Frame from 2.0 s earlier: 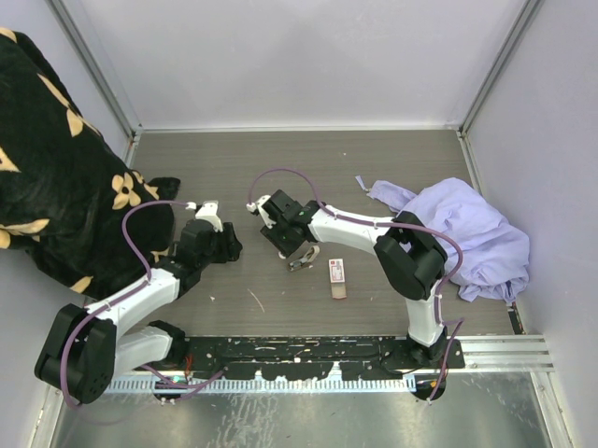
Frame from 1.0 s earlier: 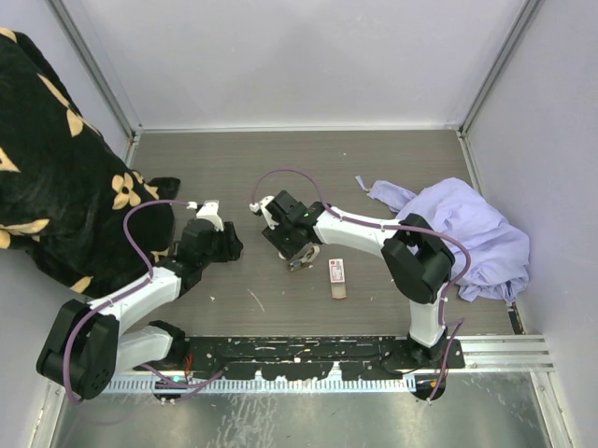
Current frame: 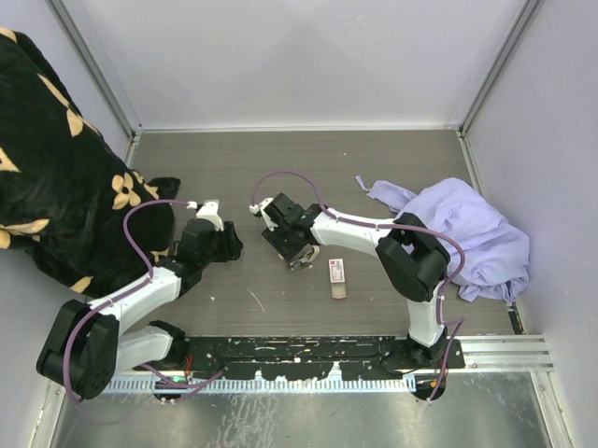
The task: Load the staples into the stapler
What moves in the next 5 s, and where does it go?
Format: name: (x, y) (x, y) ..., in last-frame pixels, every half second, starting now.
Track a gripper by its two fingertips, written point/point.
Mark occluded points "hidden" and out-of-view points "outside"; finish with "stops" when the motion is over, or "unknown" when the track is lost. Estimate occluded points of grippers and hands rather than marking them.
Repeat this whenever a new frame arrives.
robot's right gripper: (284, 255)/(292, 247) (288, 251)/(293, 246) (290, 247)/(295, 243) (287, 240)/(293, 236) (285, 245)/(293, 239) (284, 244)/(291, 238) (285, 246)/(293, 240) stops

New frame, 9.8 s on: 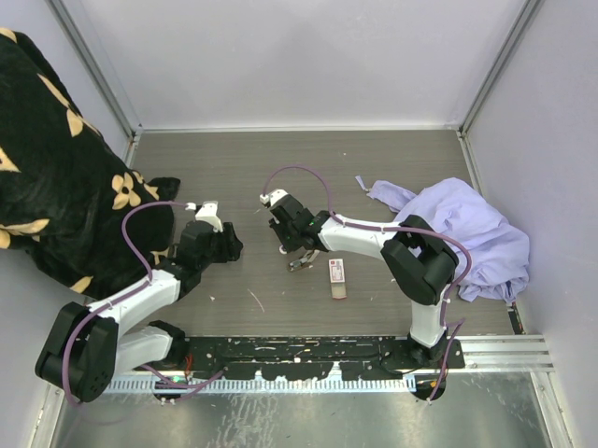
robot's left gripper: (226, 244)/(241, 243) (226, 244)/(241, 243) (227, 244)/(242, 243) (251, 247)/(264, 249) (263, 248)/(272, 249) (273, 245)/(279, 246) (278, 246)/(282, 247) stops

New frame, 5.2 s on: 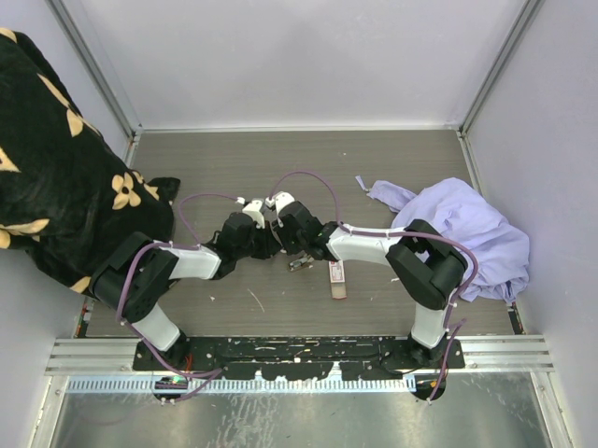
robot's right gripper: (284, 243)/(289, 240) (285, 242)/(290, 239) (285, 242)/(290, 239) (285, 240)/(290, 237) (285, 241)/(290, 237) (285, 242)/(291, 238) (284, 242)/(292, 237) (283, 235)/(292, 230) (300, 214)/(315, 208) (297, 224)/(312, 219) (306, 238)/(322, 235)

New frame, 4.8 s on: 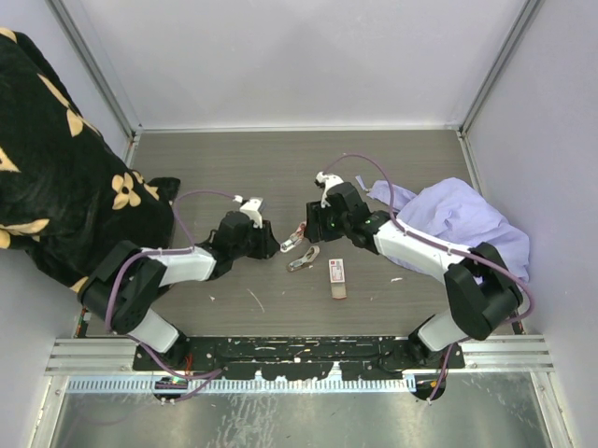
robot's left gripper: (271, 244)/(280, 245) (279, 256)/(284, 257) (281, 271)/(284, 272) (283, 269)/(287, 270) (285, 268)/(288, 268) (286, 268)/(289, 269) (286, 268)/(289, 269) (280, 263)/(285, 264) (268, 254)/(281, 256) (280, 261)/(293, 263) (282, 258)/(294, 260)
robot's right gripper: (305, 234)/(320, 230) (304, 246)/(318, 243) (303, 250)/(316, 247) (303, 251)/(314, 249) (305, 256)/(313, 254) (297, 259)/(308, 255) (289, 263)/(307, 256) (287, 257)/(306, 250) (301, 252)/(315, 249) (309, 255)/(326, 255) (305, 254)/(321, 253)

